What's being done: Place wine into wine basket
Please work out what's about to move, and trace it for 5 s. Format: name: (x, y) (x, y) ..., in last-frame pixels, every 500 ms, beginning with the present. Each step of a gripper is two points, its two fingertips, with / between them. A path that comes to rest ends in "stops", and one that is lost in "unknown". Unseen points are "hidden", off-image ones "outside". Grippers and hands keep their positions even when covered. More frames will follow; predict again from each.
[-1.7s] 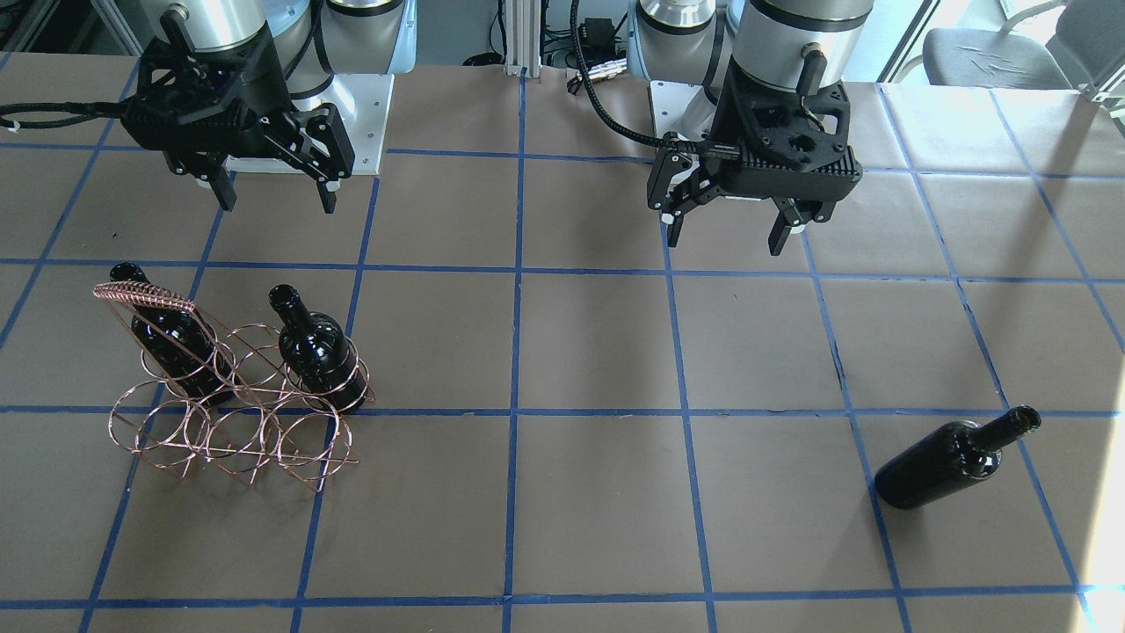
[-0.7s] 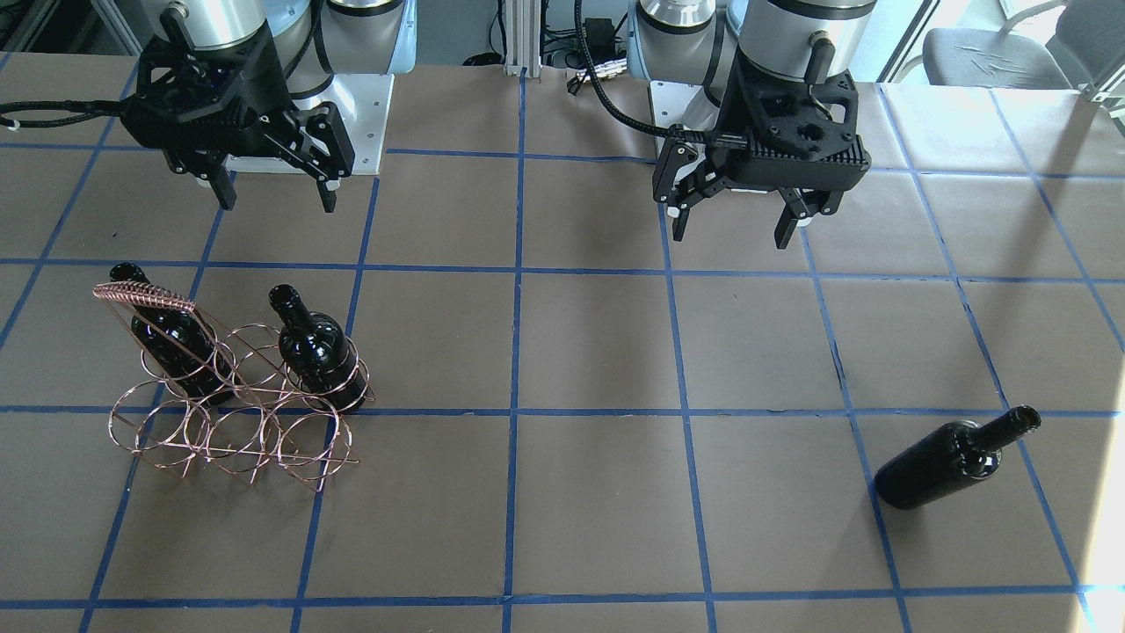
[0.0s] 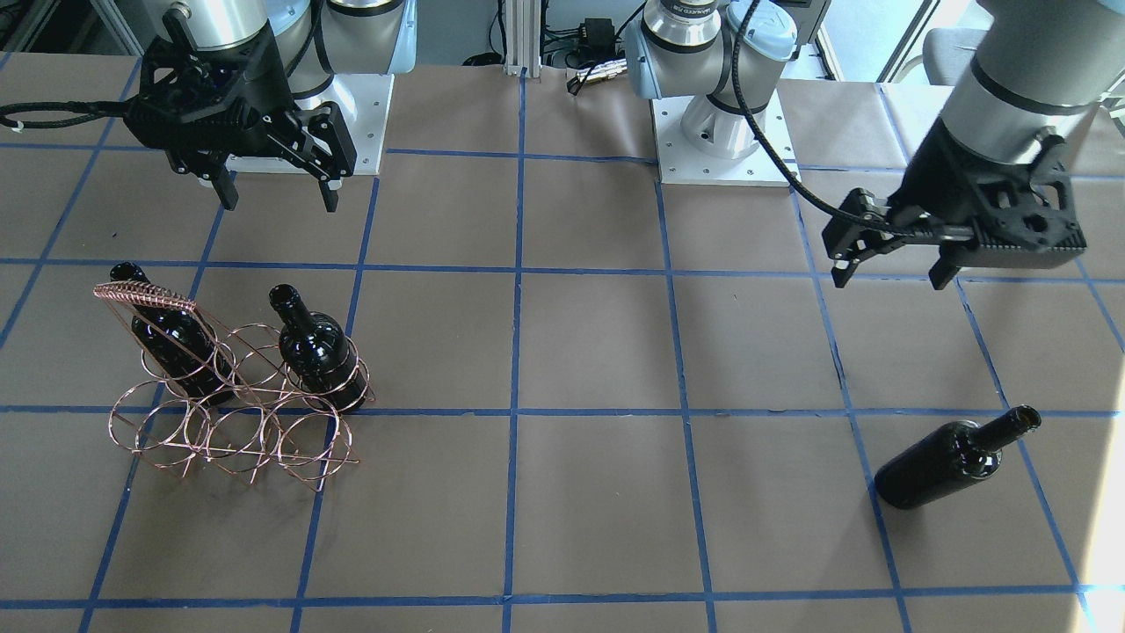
robot's left gripper: (926, 283)/(837, 281) (1035, 373)/(948, 366) (1075, 447)/(987, 439) (1049, 459)/(969, 451) (1021, 460)/(979, 456) (1008, 454)/(1007, 454) (1019, 454)/(1000, 453) (1025, 454)/(992, 451) (1035, 448)/(974, 443) (1028, 439)/(974, 435) (1011, 438)/(983, 436)

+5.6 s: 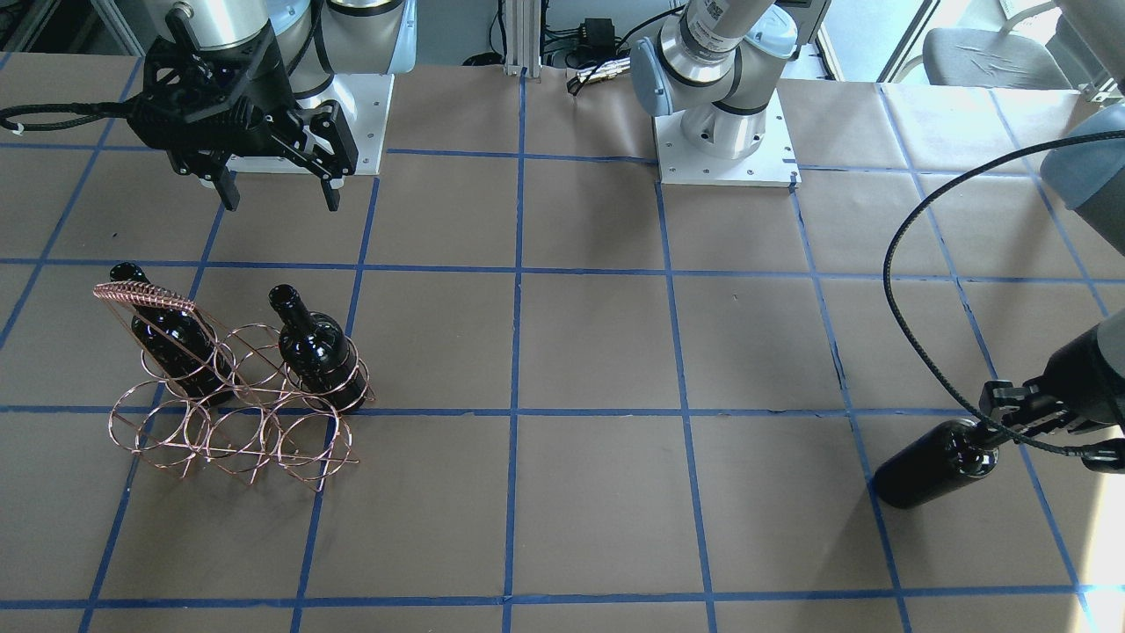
dark wine bottle: (946, 459) (870, 399) (778, 348) (653, 317) (571, 297) (555, 296) (540, 295) stops
robot's left gripper: (1008, 436)/(980, 434) (942, 387)/(915, 386) (818, 303)/(792, 306) (657, 265)/(633, 272) (582, 241)/(558, 248) (566, 241)/(543, 247) (568, 237)/(528, 248) (580, 227)/(508, 242) (628, 214)/(543, 218) (776, 186)/(682, 177) (862, 191)/(764, 175)
robot's right gripper: (331, 206)/(237, 204) (331, 206)/(237, 204) (330, 206)/(237, 204) (330, 205)/(236, 205) (329, 206)/(235, 205) (328, 205)/(234, 204) (325, 201)/(229, 200) (325, 188)/(229, 187) (323, 192)/(226, 190) (351, 186)/(257, 186) (492, 189)/(408, 183)

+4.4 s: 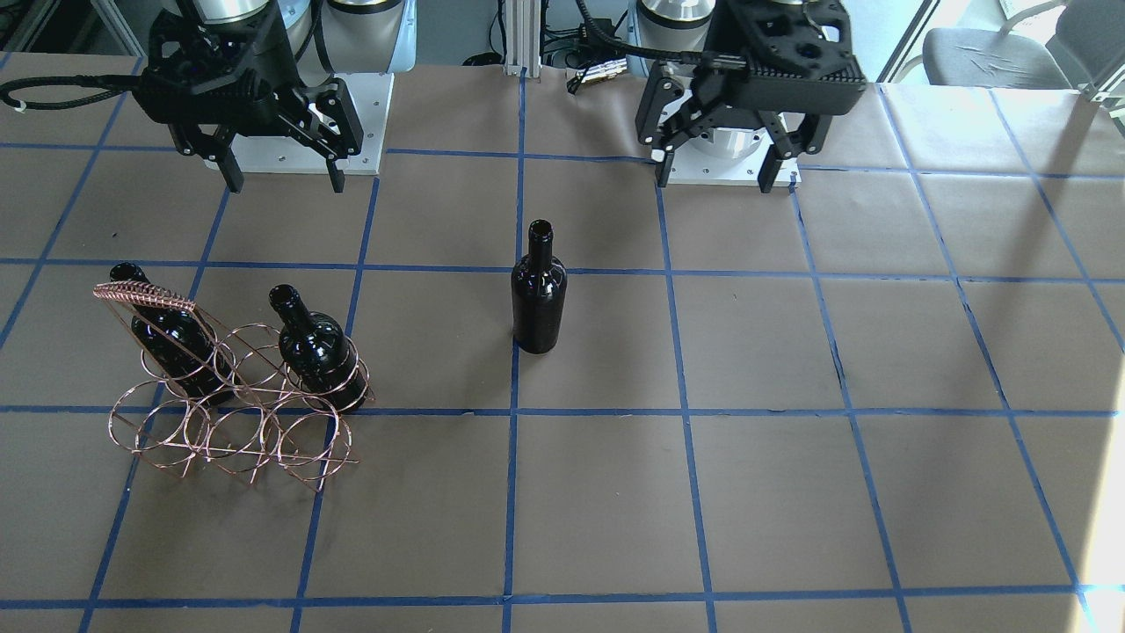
dark wine bottle: (538, 295) (538, 295) (538, 295) (538, 295) (538, 295) (538, 295) (506, 277) (475, 259) (375, 237) (257, 215) (226, 256)
robot's left gripper: (760, 188)/(666, 181) (859, 190)/(761, 174) (867, 190)/(771, 176) (861, 189)/(766, 175) (860, 189)/(766, 175) (860, 190)/(765, 176) (862, 192)/(768, 178) (861, 193)/(767, 181) stops
robot's right gripper: (341, 188)/(247, 187) (476, 187)/(391, 182) (579, 209)/(502, 200) (586, 227)/(513, 222) (575, 246)/(506, 242) (558, 253)/(517, 251) (549, 256)/(523, 255) (504, 222)/(476, 220) (364, 151)/(333, 148) (245, 146)/(210, 145) (204, 198)/(166, 198)

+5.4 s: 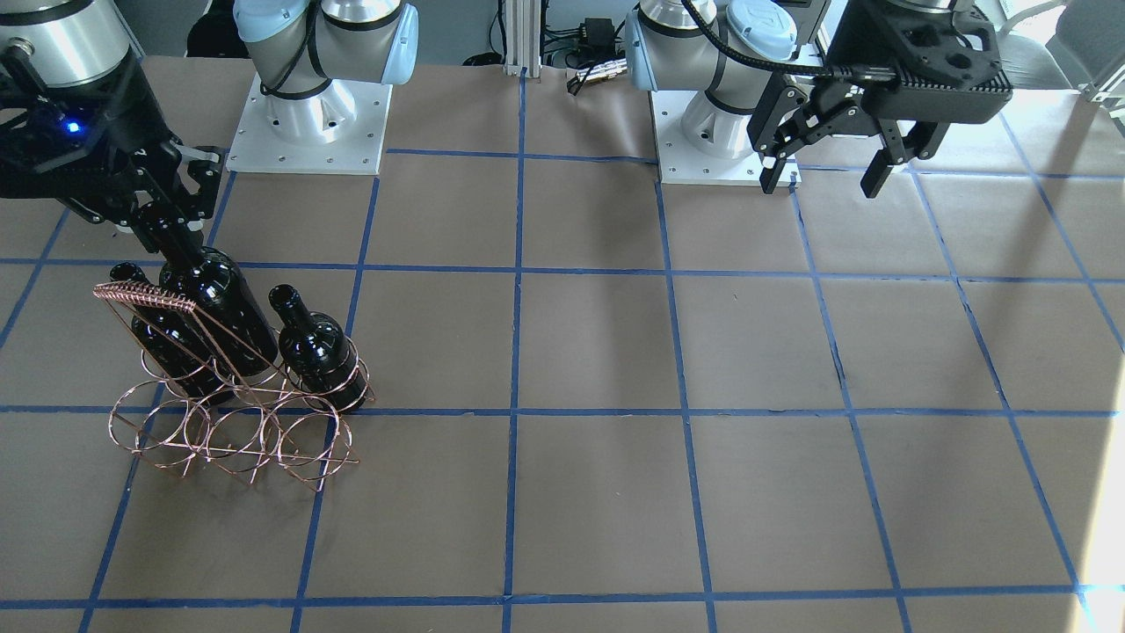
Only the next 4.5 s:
dark wine bottle: (214, 301) (217, 310) (221, 320) (230, 328) (235, 335) stops
robot's right gripper: (192, 240)/(155, 241) (185, 259)/(148, 261) (193, 263)/(157, 266) (209, 289)/(175, 292) (228, 306)/(197, 310) (222, 289)/(134, 296) (247, 193)/(132, 198) (310, 167)/(198, 170) (317, 166)/(208, 170) (319, 157)/(212, 161)

